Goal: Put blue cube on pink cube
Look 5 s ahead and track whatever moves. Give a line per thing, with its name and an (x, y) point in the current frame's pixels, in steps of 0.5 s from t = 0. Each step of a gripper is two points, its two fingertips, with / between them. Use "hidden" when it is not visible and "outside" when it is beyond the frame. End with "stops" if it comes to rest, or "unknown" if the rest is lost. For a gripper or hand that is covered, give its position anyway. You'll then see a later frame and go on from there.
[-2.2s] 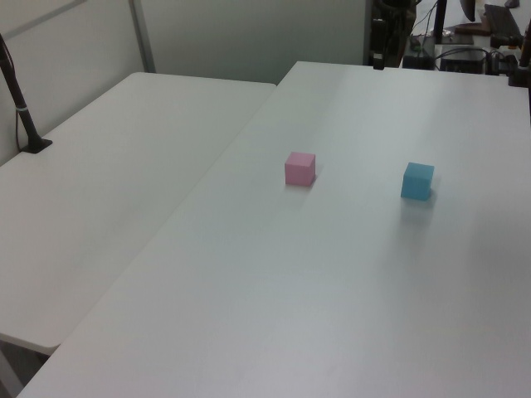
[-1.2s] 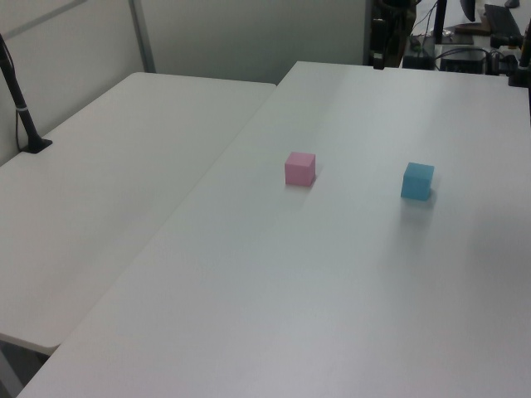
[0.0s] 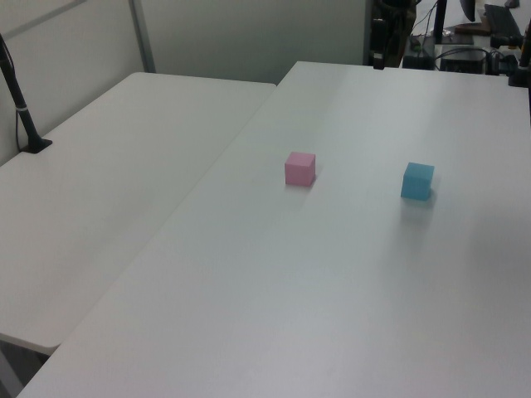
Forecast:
gripper: (393, 56)/(379, 70) (393, 56)/(379, 70) (393, 56)/(379, 70) (393, 56)/(379, 70) (393, 56)/(379, 69) (393, 55)/(380, 69) (394, 68)/(382, 83) (427, 88)/(420, 105) (436, 115)/(431, 133) (433, 137)/(427, 155) (430, 150)/(425, 169)

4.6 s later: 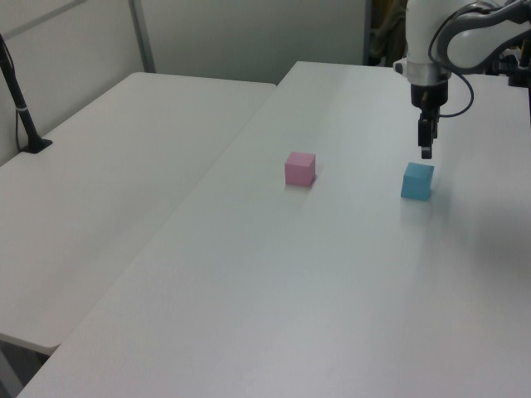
blue cube: (417, 181) (417, 181) (417, 181) (417, 181) (417, 182) (434, 132) (443, 84) (414, 68) (370, 78) (340, 93) (323, 114)
gripper: (432, 139)/(427, 158) (427, 154)/(423, 174) (424, 165)/(420, 187) (420, 174)/(416, 194) (419, 179)/(417, 193) (435, 135)/(433, 147) (445, 84)/(445, 95) (419, 68)/(417, 78) (375, 75)/(370, 86) (346, 92)/(337, 103) (328, 112)/(318, 122)

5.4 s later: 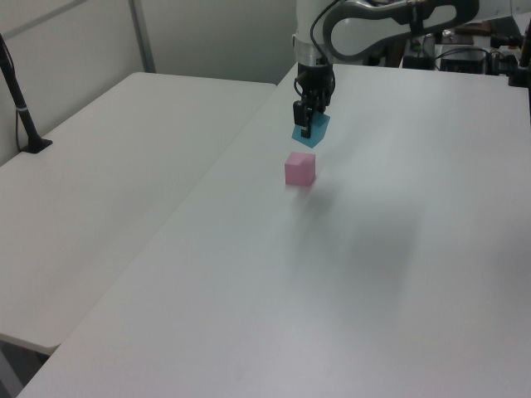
blue cube: (311, 129) (306, 144) (303, 150) (300, 150) (297, 153) (295, 153) (296, 151) (288, 161) (275, 180) stops
gripper: (317, 127)/(306, 137) (314, 139)/(303, 149) (310, 147)/(298, 157) (306, 148)/(294, 158) (307, 147)/(293, 159) (311, 142)/(290, 158) (311, 135)/(290, 151) (320, 126)/(300, 144) (322, 123)/(303, 141) (322, 117)/(303, 134) (345, 74)/(327, 91)

